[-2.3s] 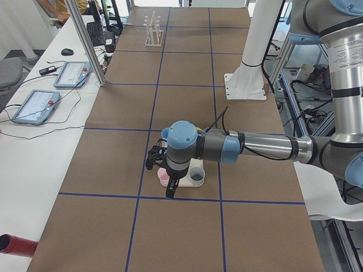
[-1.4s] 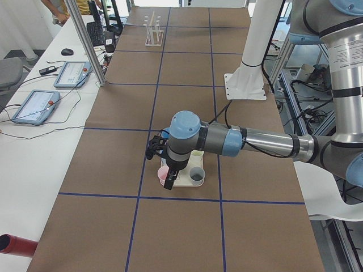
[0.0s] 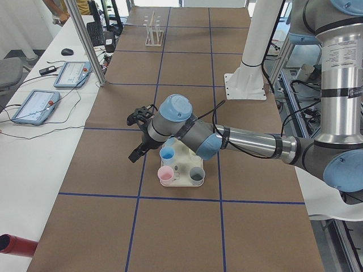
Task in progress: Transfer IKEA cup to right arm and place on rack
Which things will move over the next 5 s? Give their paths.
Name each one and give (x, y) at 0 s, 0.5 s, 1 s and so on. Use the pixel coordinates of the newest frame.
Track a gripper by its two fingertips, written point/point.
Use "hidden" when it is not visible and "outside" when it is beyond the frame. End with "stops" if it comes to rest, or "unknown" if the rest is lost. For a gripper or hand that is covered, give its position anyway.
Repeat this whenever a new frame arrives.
pink cup: (166, 175) (166, 175) (166, 175) (166, 175) (166, 175) (164, 174) (162, 172) (160, 170) (154, 130) (150, 99) hidden
robot's left gripper: (133, 159)/(149, 147) (136, 162)/(152, 150) (142, 176)/(156, 164) (148, 181)/(161, 169) (152, 182)/(163, 172) (157, 179)/(161, 175) (160, 176)/(160, 176) (155, 171)/(155, 171) (140, 141)/(140, 140) (154, 92)/(154, 92) (177, 59)/(177, 58)
robot's right gripper: (183, 0)/outside (183, 5)/(178, 1) (184, 14)/(180, 10) (185, 15)/(180, 12) (184, 15)/(180, 12) (184, 15)/(180, 12) (184, 15)/(180, 12) (183, 14)/(178, 11) (178, 15)/(171, 12) (175, 19)/(167, 17) (178, 30)/(168, 28)

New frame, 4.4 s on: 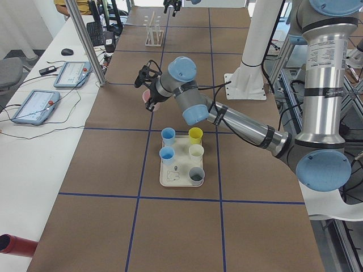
robot's left gripper: (148, 104)/(148, 103) (171, 65)/(171, 65) (184, 49)/(184, 49) (185, 47)/(185, 46) (185, 49)/(185, 48) (187, 51)/(187, 51) (188, 53)/(188, 52) stops
robot's right gripper: (175, 17)/(167, 14) (177, 27)/(167, 25) (183, 41)/(172, 39) (193, 53)/(181, 50) (198, 55)/(186, 52) stops

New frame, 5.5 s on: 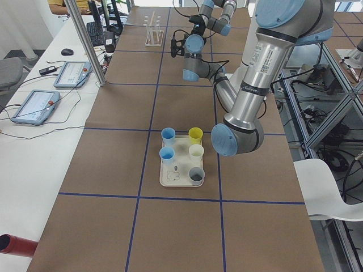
pink cup: hidden (180, 44) (172, 40) (161, 33) (161, 22) (161, 12) (160, 10) (160, 12) (159, 15) (158, 17) (157, 21)
robot's left gripper: (188, 56)/(188, 50) (186, 60)/(187, 45) (178, 74)/(182, 59) (173, 87)/(179, 72) stops
robot's right gripper: (195, 54)/(187, 51) (193, 53)/(185, 51) (179, 47)/(172, 44) (168, 34)/(161, 30) (166, 15)/(159, 11) (167, 5)/(160, 2) (167, 7)/(160, 5) (166, 8)/(159, 7) (165, 9)/(158, 8) stops

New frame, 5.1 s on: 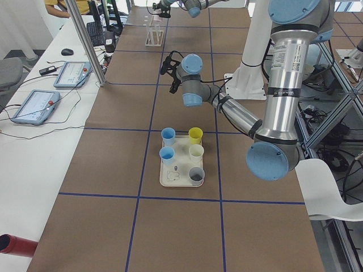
robot's left gripper: (172, 89)/(179, 75) (172, 89)/(179, 75) (172, 89)/(179, 75) (172, 96)/(179, 81) (164, 117)/(173, 105) (155, 144)/(164, 132) (154, 162)/(163, 150) (156, 167)/(165, 155) (159, 163)/(163, 157) (161, 161)/(166, 155) (164, 158)/(165, 157)
robot's right gripper: (163, 12)/(156, 11) (162, 13)/(155, 12) (164, 13)/(154, 12) (163, 13)/(153, 11) (167, 21)/(157, 15) (173, 31)/(163, 25) (175, 35)/(166, 29) stops

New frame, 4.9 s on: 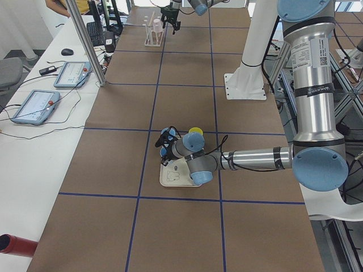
light blue cup: (167, 155) (164, 137) (162, 119) (160, 110) hidden hidden hidden (182, 52) stops
robot's left gripper: (164, 158)/(164, 157) (163, 155)/(163, 155) (157, 140)/(157, 140) (162, 100)/(162, 100) (175, 69)/(175, 69) (182, 56)/(182, 56) (181, 58)/(181, 57) (181, 59)/(181, 59) (182, 59)/(182, 58) (184, 59)/(184, 59) (185, 60)/(185, 60)
robot's right gripper: (175, 35)/(166, 29) (175, 35)/(166, 30) (177, 39)/(167, 34) (179, 47)/(169, 43) (184, 54)/(174, 50) (191, 59)/(180, 55) (194, 60)/(183, 56) stops

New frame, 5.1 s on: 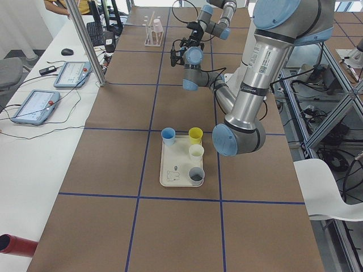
light blue cup: (184, 52) (184, 52) (180, 51) (174, 49) (167, 39) (159, 24) (152, 10) (149, 10) (146, 11) (144, 11) (145, 14)
robot's left gripper: (185, 60)/(185, 60) (185, 60)/(185, 60) (186, 60)/(186, 55) (178, 76)/(180, 61) (172, 87)/(177, 72) stops
robot's right gripper: (195, 58)/(183, 55) (193, 59)/(184, 56) (192, 58)/(184, 55) (185, 56)/(177, 52) (168, 48)/(162, 42) (161, 31)/(155, 25) (158, 11)/(151, 6) (153, 3)/(146, 0) (150, 5)/(143, 4) (149, 9)/(142, 7) (150, 12)/(142, 10)

